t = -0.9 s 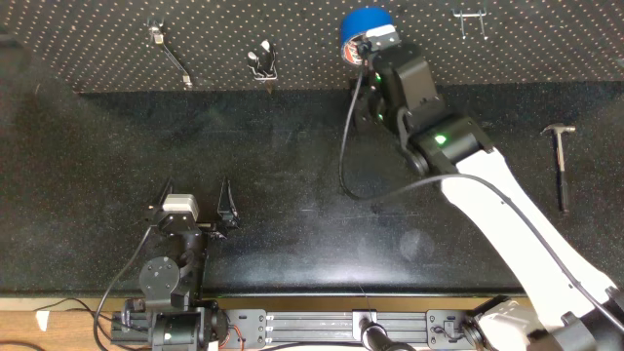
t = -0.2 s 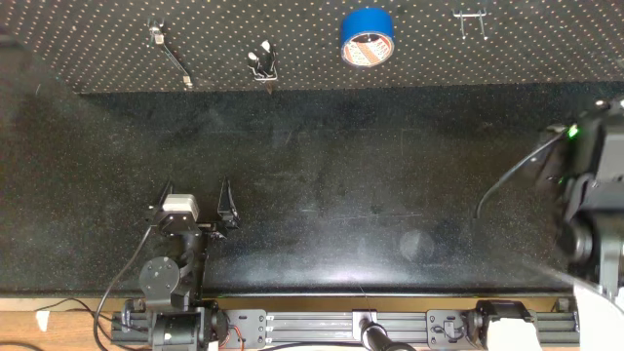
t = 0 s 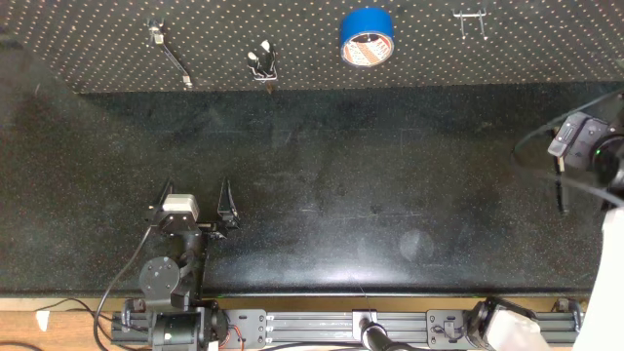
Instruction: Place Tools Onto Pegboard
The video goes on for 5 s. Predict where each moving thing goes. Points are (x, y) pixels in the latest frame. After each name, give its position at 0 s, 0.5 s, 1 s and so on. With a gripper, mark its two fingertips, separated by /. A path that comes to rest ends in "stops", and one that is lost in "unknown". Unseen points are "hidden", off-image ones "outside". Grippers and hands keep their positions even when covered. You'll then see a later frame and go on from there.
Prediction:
claw hammer with black handle: (561, 164) (561, 164) (561, 164) (561, 164) (561, 164) (561, 164) (561, 165) (568, 150) (586, 112) (605, 75) (503, 49)
right gripper: (558, 127)/(605, 142) (542, 142)/(589, 160) (556, 175)/(599, 170) (550, 173)/(586, 170) (548, 172)/(577, 171) (552, 173)/(573, 172) (555, 174)/(569, 173) (562, 161)/(572, 161) (575, 127)/(585, 129) (589, 94)/(599, 97) (493, 71)/(504, 72)

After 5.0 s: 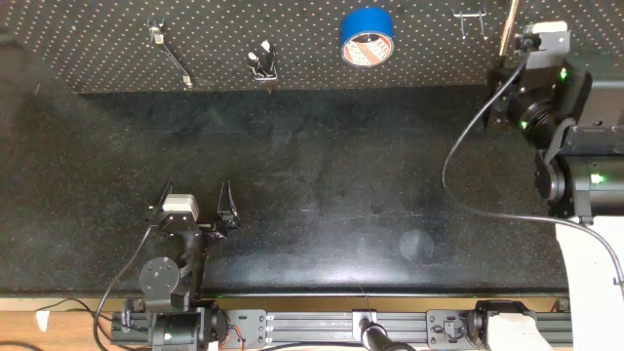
claw hammer with black handle: (503, 49) (477, 46) (471, 42) stops
right gripper: (493, 71)/(504, 72) (471, 66)/(481, 66) (465, 63)/(475, 63) (467, 70)/(493, 68) (474, 84)/(527, 78) (455, 148)/(527, 135) (479, 167)/(544, 161) (465, 167)/(526, 159) (450, 175)/(508, 170) (456, 174)/(514, 170) (462, 172)/(521, 170)

